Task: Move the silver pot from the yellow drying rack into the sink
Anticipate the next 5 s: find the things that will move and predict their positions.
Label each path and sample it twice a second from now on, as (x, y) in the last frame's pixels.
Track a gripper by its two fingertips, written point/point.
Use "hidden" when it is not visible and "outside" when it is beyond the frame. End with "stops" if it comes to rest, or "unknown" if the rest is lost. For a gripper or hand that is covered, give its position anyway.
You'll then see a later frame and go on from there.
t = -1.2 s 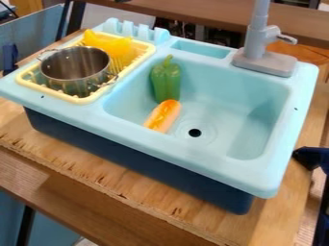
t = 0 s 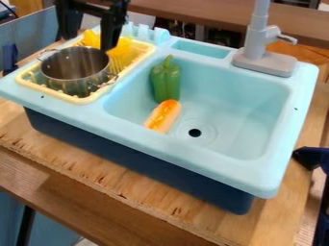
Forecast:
silver pot: (76, 73) (76, 73) (76, 73) (77, 72) (73, 71) (74, 42) (109, 53) (148, 82) (186, 80) (197, 95) (194, 115)
black robot gripper: (68, 39)/(107, 50) (71, 50)/(109, 61) (76, 58)/(113, 69) (84, 62)/(117, 72) (90, 62)/(109, 69) (93, 27)/(103, 32) (123, 35)/(132, 40) (159, 64)/(167, 71) (196, 68)/(202, 75) (208, 86)/(214, 93) (205, 107)/(211, 115)

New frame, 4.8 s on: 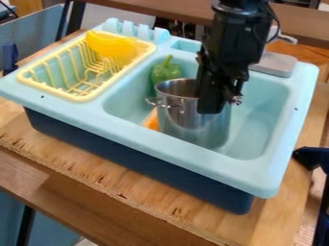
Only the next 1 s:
silver pot: (193, 115) (195, 117) (197, 120)
black robot gripper: (204, 105)/(210, 113) (207, 109)/(213, 117) (195, 96)/(216, 114)

